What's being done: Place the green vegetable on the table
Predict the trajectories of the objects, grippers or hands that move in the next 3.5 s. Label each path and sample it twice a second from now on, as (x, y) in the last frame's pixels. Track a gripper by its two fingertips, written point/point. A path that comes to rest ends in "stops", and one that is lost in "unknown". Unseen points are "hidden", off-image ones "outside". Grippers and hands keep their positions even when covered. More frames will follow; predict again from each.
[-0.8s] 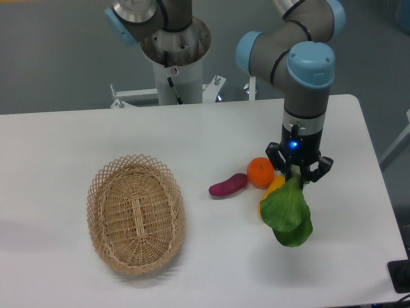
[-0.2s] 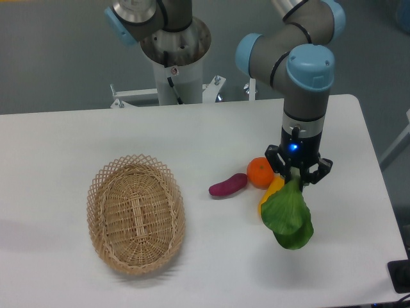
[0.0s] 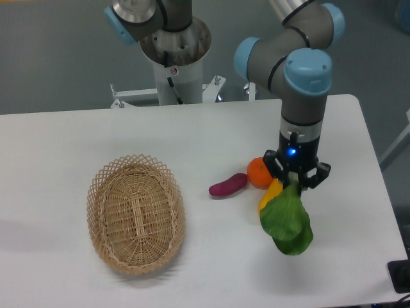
green bok choy: (287, 217) (271, 245) (242, 256) (231, 257) (234, 258) stops
gripper: (299, 192)/(284, 188) (281, 224)/(266, 220) (258, 234)/(245, 228) (247, 233)/(235, 227) (258, 236)/(227, 220) (275, 238)/(241, 223) (334, 207)/(292, 198) (361, 162)/(320, 148)

